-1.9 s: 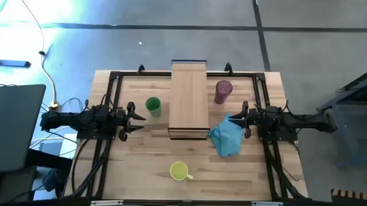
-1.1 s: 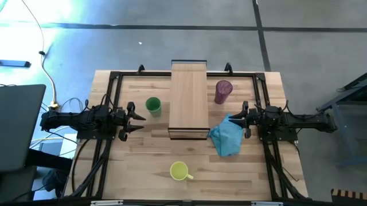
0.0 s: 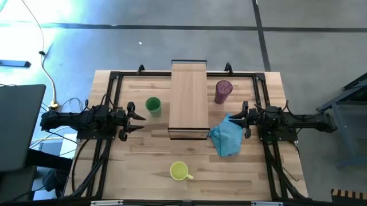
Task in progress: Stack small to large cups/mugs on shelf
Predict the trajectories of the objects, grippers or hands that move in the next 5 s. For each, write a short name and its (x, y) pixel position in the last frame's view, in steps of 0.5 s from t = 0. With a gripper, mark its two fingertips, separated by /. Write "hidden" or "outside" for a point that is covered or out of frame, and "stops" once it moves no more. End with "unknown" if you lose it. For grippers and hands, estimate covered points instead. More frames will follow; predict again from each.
robot's left gripper: (146, 120)/(144, 127) (146, 120)/(144, 127) (144, 118)/(142, 124) (135, 113)/(130, 117) (136, 113)/(130, 114) (139, 115)/(134, 116) (129, 116)/(121, 118) (120, 97)/(114, 104) (144, 128)/(140, 131) (151, 138)/(144, 140) (151, 151)/(144, 155)
robot's right gripper: (229, 120)/(228, 118) (229, 120)/(228, 118) (229, 120)/(228, 118) (235, 113)/(234, 111) (244, 106)/(243, 105) (242, 107)/(241, 106) (248, 107)/(247, 105) (236, 104)/(236, 103) (235, 112)/(234, 110) (232, 110)/(232, 108) (227, 116)/(226, 114)

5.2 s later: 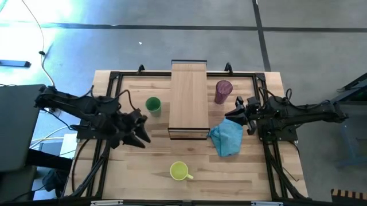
robot's left gripper: (150, 142)/(146, 147) (155, 152)/(152, 160) (168, 161)/(167, 169) (174, 168)/(173, 176) (191, 167)/(189, 176) (180, 163)/(178, 171) (173, 162)/(175, 169) (171, 165)/(176, 169) (169, 165)/(174, 170) (171, 166)/(172, 166) (172, 164)/(172, 164)
robot's right gripper: (226, 117)/(225, 115) (231, 106)/(231, 104) (233, 106)/(233, 104) (236, 105)/(236, 103) (236, 108)/(236, 106) (237, 108)/(236, 106) (236, 108)/(235, 106) (236, 110)/(235, 108) (236, 110)/(235, 108) stops

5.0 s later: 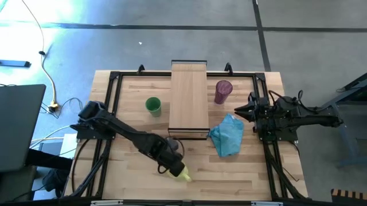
yellow-green mug: (178, 171) (175, 143) (178, 116) (181, 88) (184, 65) (187, 62) (187, 65) (187, 65) (187, 67) (187, 69) (189, 71)
robot's left gripper: (172, 164)/(172, 164) (165, 136)/(165, 136) (164, 93)/(164, 93) (167, 71)/(167, 71) (174, 63)/(174, 63) (180, 59)/(180, 59) (177, 62)/(177, 62) (179, 65)/(179, 65) (180, 67)/(180, 67) stops

